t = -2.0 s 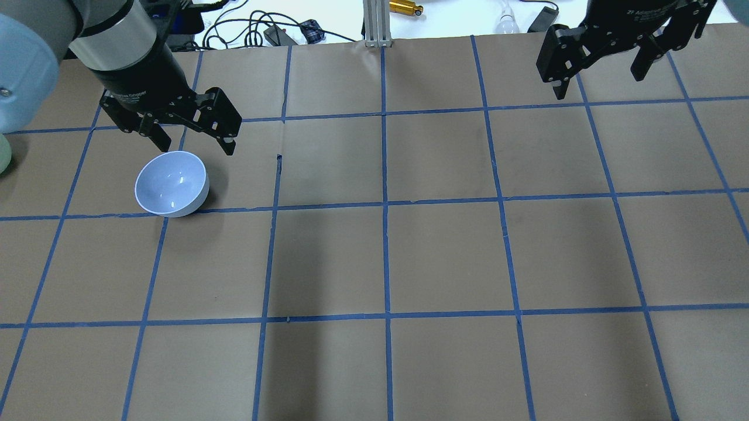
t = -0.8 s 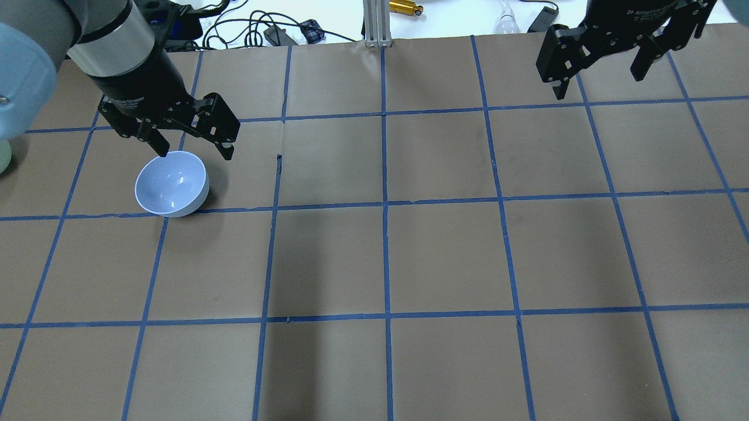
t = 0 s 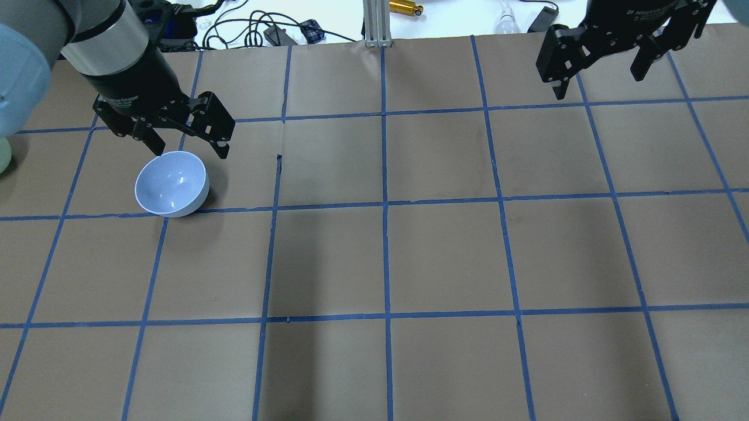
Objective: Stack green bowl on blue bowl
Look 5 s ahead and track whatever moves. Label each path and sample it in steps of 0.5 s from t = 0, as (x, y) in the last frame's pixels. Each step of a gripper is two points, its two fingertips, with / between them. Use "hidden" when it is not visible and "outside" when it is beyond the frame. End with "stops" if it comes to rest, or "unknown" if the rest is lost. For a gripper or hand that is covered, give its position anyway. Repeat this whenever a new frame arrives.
robot's left gripper: (166, 152)/(224, 155) (131, 143)/(186, 149) (57, 138)/(100, 154) outside/(6, 158) outside outside outside outside outside outside outside

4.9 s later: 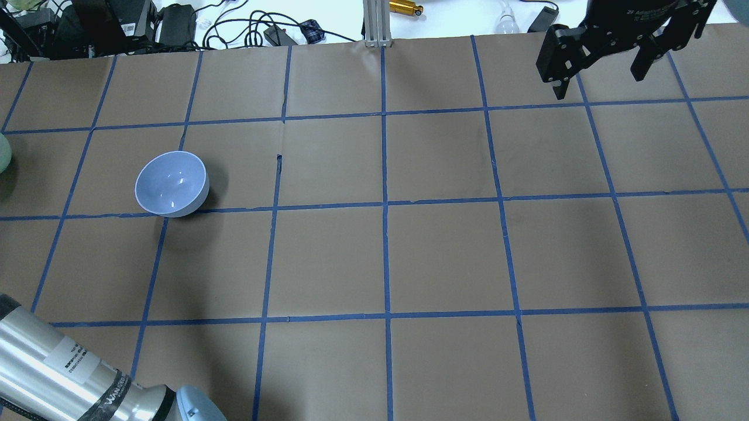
green bowl: (1, 153) (1, 153) (1, 153) (0, 152) (0, 152) hidden hidden (26, 98) (74, 109) (115, 140) (147, 163)
robot's left gripper: outside outside outside outside outside outside outside (31, 121)/(32, 123) (99, 135)/(101, 137) (143, 167)/(144, 168) (170, 187)/(172, 188)

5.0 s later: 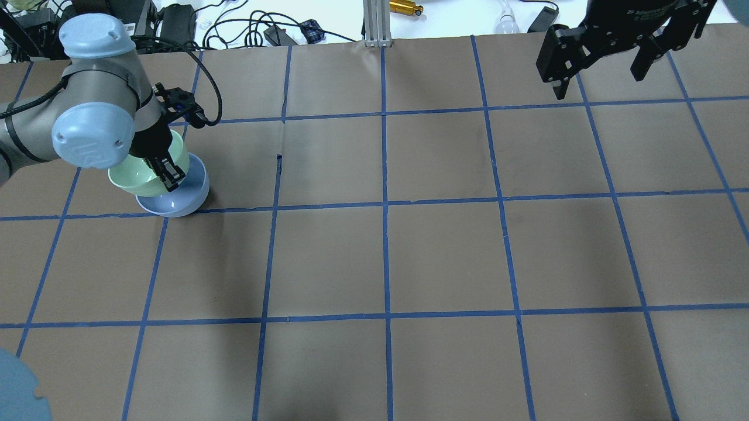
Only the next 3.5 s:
green bowl: (149, 164) (154, 169) (169, 180) stops
robot's left gripper: (171, 187)/(173, 189) (174, 190)/(175, 192) (160, 174)/(180, 192) (159, 155)/(200, 173) (175, 131)/(227, 137) (171, 138)/(228, 139) (178, 150)/(237, 149) (176, 153)/(236, 151)

